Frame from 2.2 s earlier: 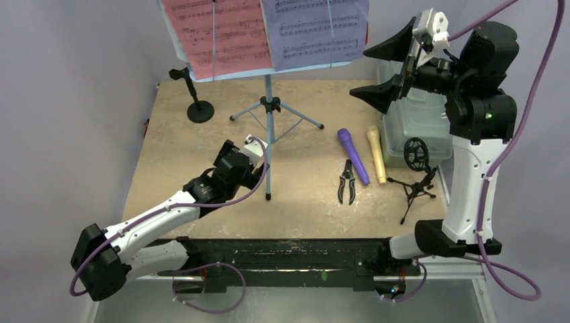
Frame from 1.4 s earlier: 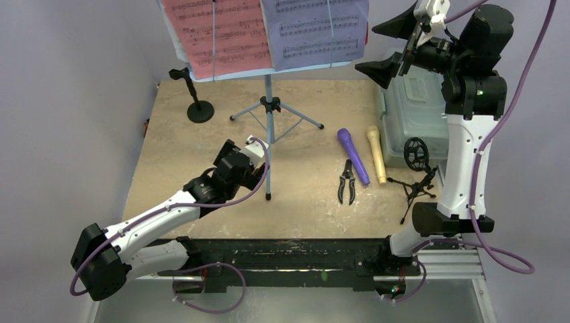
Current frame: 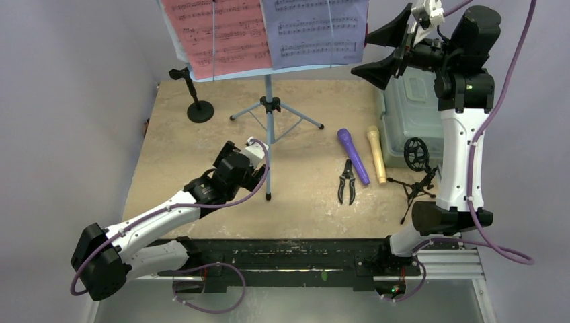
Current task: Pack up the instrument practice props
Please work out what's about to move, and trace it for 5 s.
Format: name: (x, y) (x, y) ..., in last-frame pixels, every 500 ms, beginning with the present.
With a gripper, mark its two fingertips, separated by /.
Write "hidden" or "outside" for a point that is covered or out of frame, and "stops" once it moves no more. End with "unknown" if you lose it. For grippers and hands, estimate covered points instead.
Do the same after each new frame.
purple sheet music page: (315, 29) (315, 29) (315, 29) (315, 29) (320, 27) (359, 11) (393, 5) (407, 25) (381, 97) (352, 154) (336, 165)
robot's left gripper: (230, 156)/(253, 171) (231, 156)/(253, 171) (231, 157)/(253, 172) (231, 157)/(253, 172) (231, 157)/(253, 172) (231, 157)/(253, 172) (231, 157)/(253, 172) (231, 156)/(254, 172) (251, 156)/(271, 179) (289, 153)/(306, 180) (302, 152)/(315, 170)
robot's right gripper: (352, 68)/(363, 38) (352, 62)/(358, 43) (352, 48)/(353, 37) (356, 29)/(358, 19) (348, 18)/(349, 16) outside outside outside (418, 70)/(418, 70) (377, 135)/(377, 134) (357, 152)/(357, 152)

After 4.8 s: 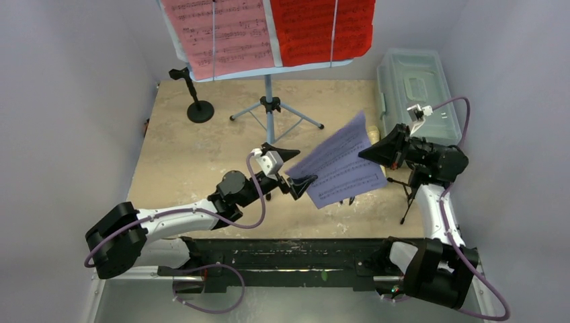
purple sheet music page: (339, 164) (328, 167) (312, 169) (283, 163) (253, 158) (227, 155) (208, 158) (191, 160) (190, 157) stops
black mini tripod with shock mount: (420, 174) (427, 174) (433, 175) (435, 177) stops
robot's left gripper: (301, 152)/(317, 175) (304, 166)/(304, 166) (293, 172)/(293, 173) (281, 163)/(281, 164) (247, 152)/(247, 152) (196, 143)/(197, 143) (172, 149)/(172, 149) (162, 156)/(163, 155) (149, 163)/(165, 148) (154, 158)/(173, 143) (184, 146)/(204, 139)
robot's right gripper: (359, 152)/(359, 152) (354, 154)/(354, 153) (349, 168)/(352, 156) (349, 171)/(353, 155) (349, 172)/(353, 156) (349, 172)/(354, 156) (349, 172)/(354, 156) (349, 172)/(354, 157) (349, 172)/(355, 157) (349, 173)/(355, 157) (350, 179)/(355, 160)

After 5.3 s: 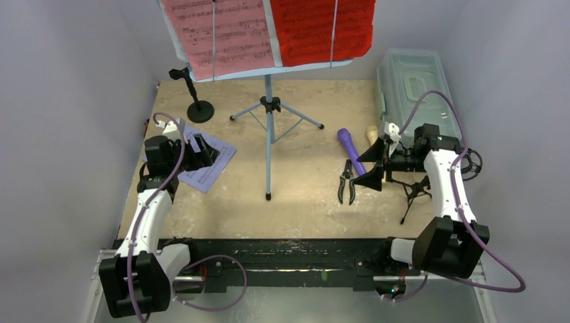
robot's right gripper: (353, 180)/(357, 159) (357, 155)/(362, 132) (365, 106)/(377, 80) (368, 65)/(380, 41) (372, 40)/(382, 21) (366, 36)/(375, 21) (365, 36)/(374, 22) (365, 36)/(373, 22) (365, 37)/(373, 23) (364, 37)/(372, 22) (364, 32)/(366, 28)

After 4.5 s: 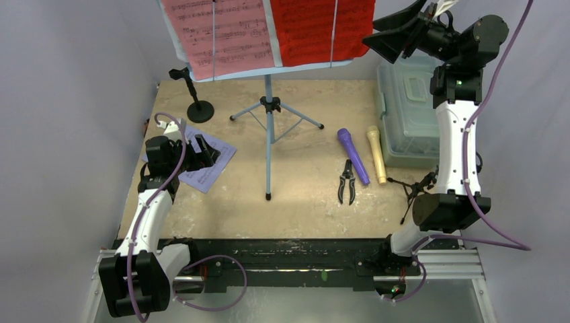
red sheet music page: (322, 28) (323, 28) (323, 28) (323, 29) (361, 14) (399, 2) (384, 20) (418, 104) (361, 144) (322, 170) (312, 154)
white sheet music page: (315, 28) (315, 28) (315, 28) (315, 28) (323, 26) (329, 25) (335, 25) stops
robot's left gripper: (200, 156)/(219, 152) (200, 156)/(219, 152) (200, 156)/(219, 152) (200, 156)/(219, 153) (200, 156)/(219, 153) (200, 156)/(219, 153) (201, 155)/(220, 152) (209, 150)/(227, 150) (238, 148)/(254, 165) (265, 154)/(281, 177) (278, 151)/(296, 173)
robot's right gripper: (363, 37)/(371, 22) (365, 32)/(366, 29) (361, 41)/(363, 32) (357, 29)/(358, 24) (401, 3)/(401, 2) outside (440, 14)/(441, 13) (437, 40)/(438, 39) (400, 109)/(400, 108) (355, 144)/(355, 143) (340, 157)/(340, 157)

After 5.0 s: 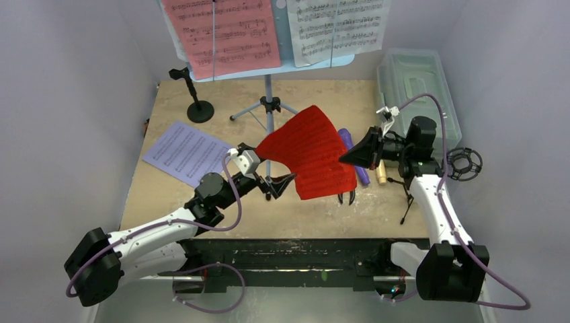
red sheet music page: (311, 153) (313, 161) (287, 161) (231, 157) (195, 150) (188, 150) stops
robot's left gripper: (277, 150)/(296, 173) (282, 159)/(283, 160) (260, 148)/(261, 148) (204, 145)/(205, 145) (171, 146)/(172, 145) (165, 151)/(165, 151) (144, 164)/(163, 147) (153, 167)/(176, 149) (186, 161)/(209, 152) (191, 159)/(213, 152) (191, 159)/(213, 152)
robot's right gripper: (339, 158)/(339, 157) (335, 165)/(335, 165) (335, 176)/(338, 157) (336, 174)/(344, 156) (337, 174)/(346, 156) (337, 175)/(347, 156) (338, 175)/(347, 156) (339, 180)/(347, 159) (349, 157)/(359, 129) (357, 128)/(371, 97) (356, 107)/(372, 76)

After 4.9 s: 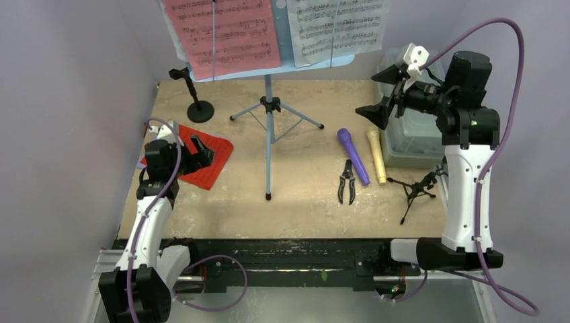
white sheet music page: (338, 25) (338, 25) (338, 25) (338, 25) (338, 25) (338, 25) (338, 27) (380, 4) (380, 52) (378, 105) (351, 137)
robot's left gripper: (191, 159)/(213, 152) (191, 159)/(213, 152) (191, 159)/(213, 152) (191, 159)/(213, 152) (191, 159)/(213, 152) (191, 159)/(213, 152) (191, 159)/(213, 152) (191, 159)/(213, 152) (194, 157)/(216, 151) (214, 147)/(231, 150) (231, 147)/(246, 159)
robot's right gripper: (357, 108)/(373, 77) (356, 91)/(372, 59) (355, 70)/(370, 39) (364, 40)/(388, 14) (373, 21)/(398, 6) (363, 26)/(379, 16) (369, 22)/(369, 21) outside outside (401, 50)/(401, 49) (369, 104)/(369, 104)

